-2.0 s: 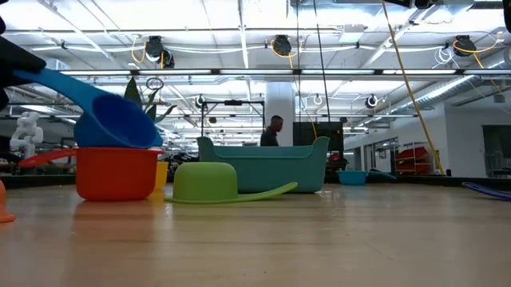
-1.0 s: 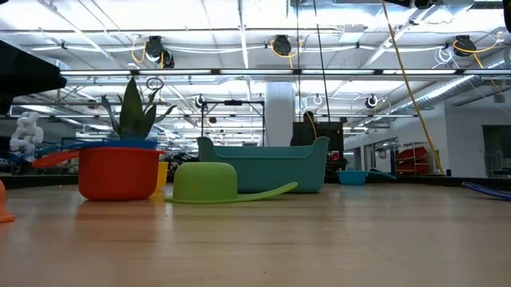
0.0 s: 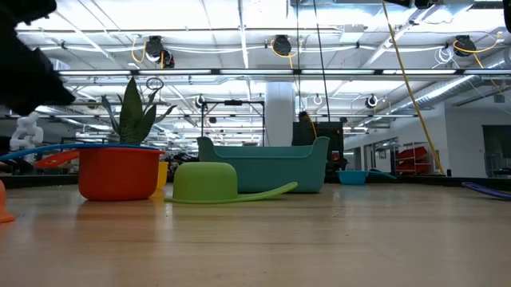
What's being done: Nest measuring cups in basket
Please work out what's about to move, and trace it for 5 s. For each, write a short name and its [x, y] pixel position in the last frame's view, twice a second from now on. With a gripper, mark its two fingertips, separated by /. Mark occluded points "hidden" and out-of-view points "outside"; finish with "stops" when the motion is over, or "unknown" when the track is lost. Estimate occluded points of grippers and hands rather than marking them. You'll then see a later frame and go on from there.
blue measuring cup: [111, 163] [116, 163] [121, 164] [122, 164] [123, 164] [123, 164] [123, 164] [123, 164] [125, 164] [143, 144] [150, 140]
red measuring cup: [113, 171] [117, 171] [123, 171] [123, 171] [123, 171] [123, 171] [123, 171] [123, 171] [125, 171] [143, 151] [150, 147]
green measuring cup: [212, 185] [212, 185] [212, 185] [212, 185] [212, 185] [212, 185] [212, 185] [212, 185] [212, 185] [213, 185] [231, 185]
robot's left gripper: [70, 99]/[39, 70] [56, 163]/[49, 161] [62, 172]/[58, 172] [66, 159]/[65, 159] [67, 122]/[64, 121] [93, 121]/[84, 121] [94, 145]/[69, 150] [95, 164]/[74, 169] [89, 167]/[70, 168] [111, 150]/[100, 148] [104, 152]/[89, 148]

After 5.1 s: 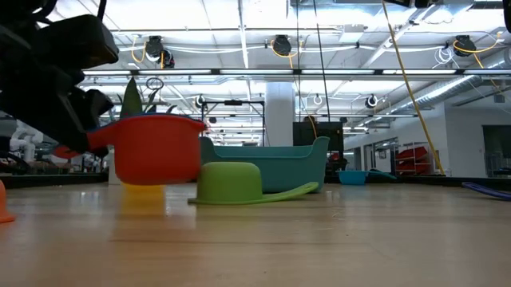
blue measuring cup: [149, 142] [177, 163] stops
red measuring cup: [149, 149] [177, 171] stops
green measuring cup: [236, 185] [249, 185] stops
yellow measuring cup: [145, 175] [145, 175] [145, 175] [145, 175] [145, 175] [145, 175] [145, 175] [144, 175] [141, 172] [153, 135] [177, 45]
robot's left gripper: [106, 154]/[90, 152] [130, 165]/[112, 168] [133, 165]/[108, 167] [130, 144]/[103, 136] [162, 66]/[164, 64] [167, 78]/[170, 77] [141, 138]/[137, 146] [142, 149]/[125, 175] [143, 167]/[135, 182] [158, 144]/[157, 146] [170, 10]/[169, 10]
robot's right gripper: outside outside outside [345, 2]/[344, 1] [347, 51]/[334, 41] [329, 130]/[309, 110] [326, 114]/[306, 101] [325, 113]/[305, 100] [325, 113]/[305, 100] [323, 111]/[303, 97] [306, 82]/[293, 67]

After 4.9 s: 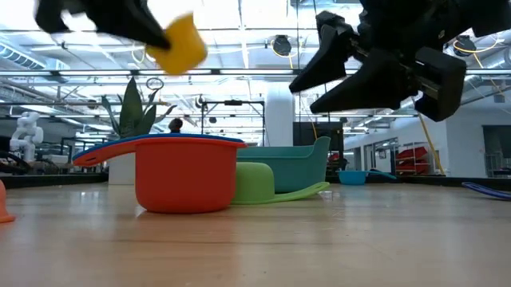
robot's left gripper: [173, 45]/[172, 45] outside outside outside outside outside outside outside outside outside outside
robot's right gripper: [315, 100]/[298, 85] outside outside outside outside outside outside outside outside outside outside

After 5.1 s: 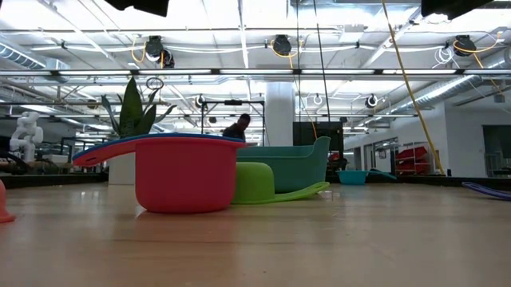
yellow measuring cup: hidden hidden hidden hidden hidden [297, 10] [271, 81] [273, 79] [274, 40] [261, 6] hidden
robot's left gripper: outside outside outside outside outside outside [257, 86]/[256, 86] [261, 90]/[261, 90] [261, 32]/[260, 32] outside outside
robot's right gripper: outside outside outside outside outside [311, 26]/[311, 26] [318, 38]/[316, 36] outside outside outside outside

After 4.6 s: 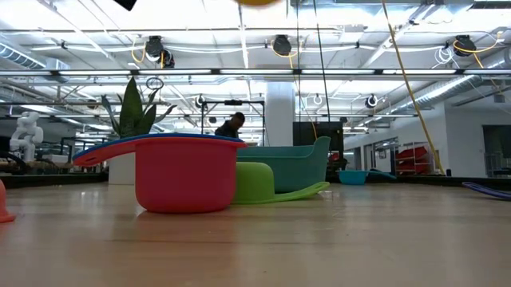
yellow measuring cup: [257, 0] hidden hidden hidden hidden hidden hidden hidden hidden [252, 13] [290, 23]
robot's left gripper: outside outside outside outside outside outside outside outside outside outside [235, 6]/[228, 1]

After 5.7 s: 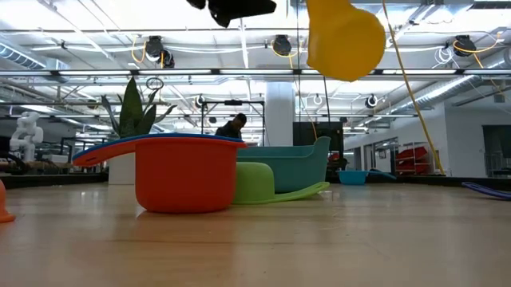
yellow measuring cup: [343, 37] [341, 44] [339, 51] [338, 57] [338, 54] [323, 31] [299, 0] hidden hidden hidden hidden
robot's left gripper: [275, 9]/outside [293, 25]/[297, 16] [301, 1]/outside [300, 6]/[302, 3] [299, 13]/[300, 12] outside outside outside outside outside outside
robot's right gripper: outside [315, 1]/[315, 1] [317, 13]/[317, 13] [316, 15]/[316, 15] [312, 16]/[312, 16] outside outside outside outside outside outside

